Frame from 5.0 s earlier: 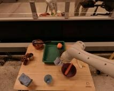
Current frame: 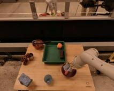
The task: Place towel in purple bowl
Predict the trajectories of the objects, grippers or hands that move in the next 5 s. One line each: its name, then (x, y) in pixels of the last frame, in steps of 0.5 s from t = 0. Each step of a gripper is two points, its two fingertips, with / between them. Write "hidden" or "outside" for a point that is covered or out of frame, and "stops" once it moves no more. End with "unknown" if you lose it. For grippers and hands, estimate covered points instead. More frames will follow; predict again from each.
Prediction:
small gray towel: (67, 67) (67, 68) (67, 68) (67, 68) (66, 69) (66, 69) (66, 69) (66, 69) (65, 70) stops
robot's right gripper: (72, 67)/(71, 65) (72, 68)/(70, 65) (72, 68)/(70, 66) (72, 68)/(70, 66) (71, 68)/(70, 67) (71, 68)/(70, 67) (71, 69)/(69, 67) (70, 69)/(69, 67) (70, 69)/(69, 68) (69, 70)/(68, 68) (71, 72)/(67, 66)

